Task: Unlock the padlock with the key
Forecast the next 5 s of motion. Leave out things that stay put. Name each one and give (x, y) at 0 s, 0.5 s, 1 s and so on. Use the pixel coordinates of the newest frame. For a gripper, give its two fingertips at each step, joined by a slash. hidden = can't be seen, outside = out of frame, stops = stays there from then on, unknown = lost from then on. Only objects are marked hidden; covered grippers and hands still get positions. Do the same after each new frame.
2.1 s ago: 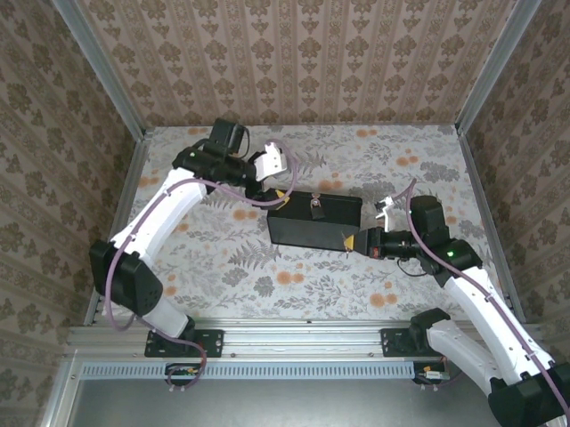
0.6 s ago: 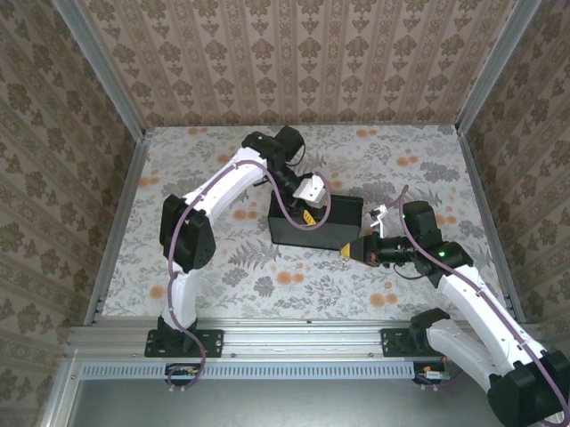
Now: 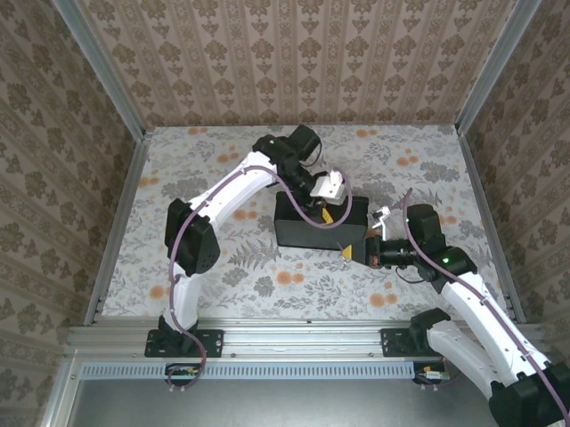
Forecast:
black metal box: (321, 221) (321, 221) (321, 221) (330, 222) (340, 219) (343, 217) (343, 218) (338, 221) (326, 214) stops
black padlock: (328, 211) (319, 208) (320, 208) hidden hidden (346, 205) (345, 205) (343, 208) (330, 200) (327, 197) (325, 197)
silver key on ring: (343, 254) (343, 250) (344, 250) (352, 248) (363, 238) (372, 221) (378, 197) (364, 179) (335, 158) (351, 164) (361, 196)
robot's left gripper: (339, 205)/(331, 222) (313, 176)/(321, 184) (305, 207)/(318, 210) (320, 217)/(333, 219) (335, 205)/(347, 206) (305, 178)/(317, 178) (309, 190)/(320, 190) (305, 200)/(314, 200) (294, 207)/(305, 208) (312, 176)/(318, 199) (336, 186)/(331, 209)
robot's right gripper: (344, 253)/(344, 253) (345, 250)/(345, 250) (346, 249)/(346, 249) (353, 246)/(353, 246) (362, 245)/(362, 245) (372, 226)/(372, 226) (380, 193)/(380, 193) (367, 183)/(367, 183) (331, 159)/(331, 159) (358, 159)/(358, 159) (365, 197)/(365, 197)

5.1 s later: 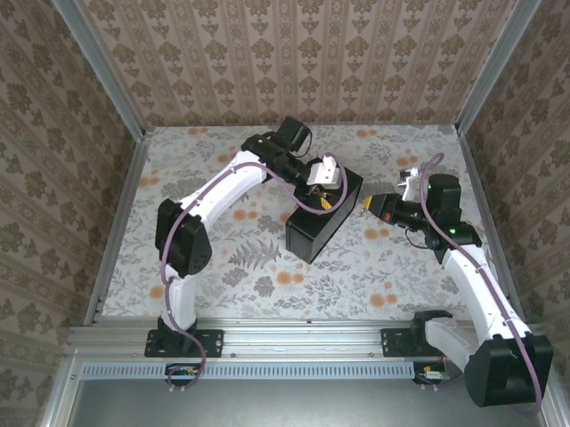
black metal box: (323, 213) (323, 213) (317, 224) (308, 230) (298, 235) stops
black padlock: (324, 197) (330, 197) (321, 206) (311, 213) (302, 220) stops
silver key on ring: (362, 204) (361, 216) (344, 231) (333, 233) (322, 234) stops
robot's left gripper: (337, 186)/(331, 209) (339, 192)/(334, 210) (330, 208)/(326, 216) (318, 215)/(313, 224) (311, 222)/(305, 231) stops
robot's right gripper: (364, 202)/(364, 202) (361, 215)/(361, 215) (345, 228)/(345, 228) (331, 238)/(331, 238) (324, 234)/(324, 234) stops

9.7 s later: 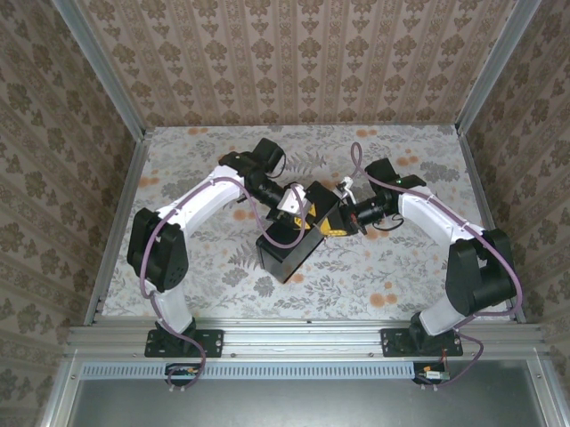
robot's left gripper: (313, 218)/(309, 226) (313, 218)/(309, 226) (313, 218)/(308, 226) (313, 218)/(309, 225) (312, 217)/(308, 225) (310, 217)/(306, 225) (308, 218)/(304, 226) (307, 214)/(303, 222) (309, 216)/(305, 223) (308, 216)/(304, 225) (314, 204)/(309, 218)

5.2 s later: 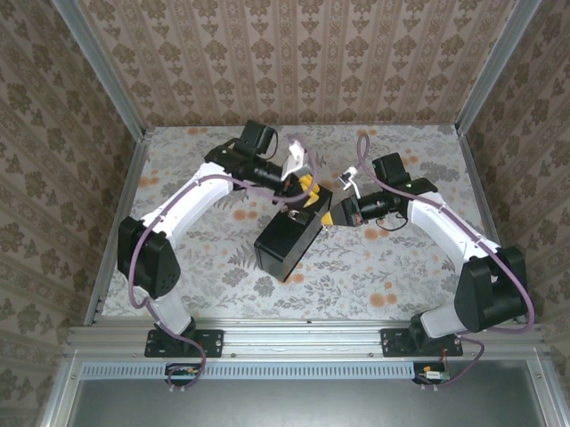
silver key on ring: (323, 225) (313, 217) (313, 217) (313, 216) (313, 216) (313, 217) (314, 219) (313, 214) (313, 207) (314, 204) (318, 208)
robot's left gripper: (318, 192)/(317, 199) (314, 194)/(317, 197) (308, 204)/(311, 207) (308, 211)/(311, 213) (302, 205)/(305, 208) (308, 210)/(310, 213) (311, 213)/(311, 213) (307, 209)/(307, 209) (311, 200)/(311, 200) (310, 195)/(310, 195) (310, 193)/(310, 193)
robot's right gripper: (323, 222)/(323, 222) (316, 217)/(316, 217) (315, 218)/(315, 218) (315, 216)/(315, 216) (315, 217)/(315, 217) (315, 217)/(315, 217) (313, 218)/(313, 218) (321, 207)/(324, 203) (314, 202)/(316, 200) (314, 200)/(315, 199) (313, 197)/(314, 196)

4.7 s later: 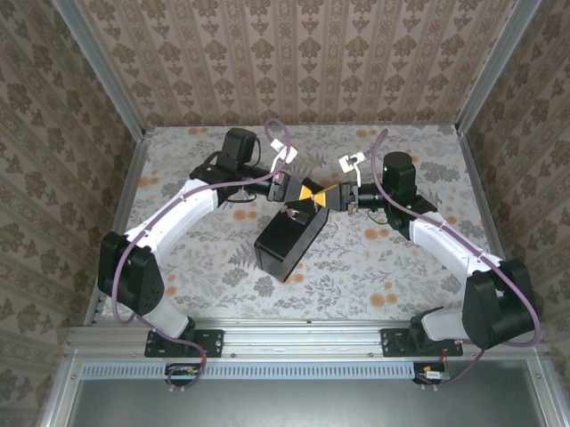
silver key on ring: (314, 203) (320, 211) (327, 219) (331, 225) (327, 226) (324, 226) stops
robot's left gripper: (310, 194)/(310, 194) (310, 192)/(310, 192) (297, 196)/(301, 200) (302, 202)/(302, 220) (304, 208)/(300, 226) (306, 211)/(301, 227) (307, 216)/(305, 224) stops
robot's right gripper: (314, 198)/(314, 198) (314, 196)/(314, 196) (322, 203)/(322, 203) (335, 228)/(335, 228) (331, 231)/(331, 231) (327, 229)/(327, 229) (325, 226)/(325, 226) stops

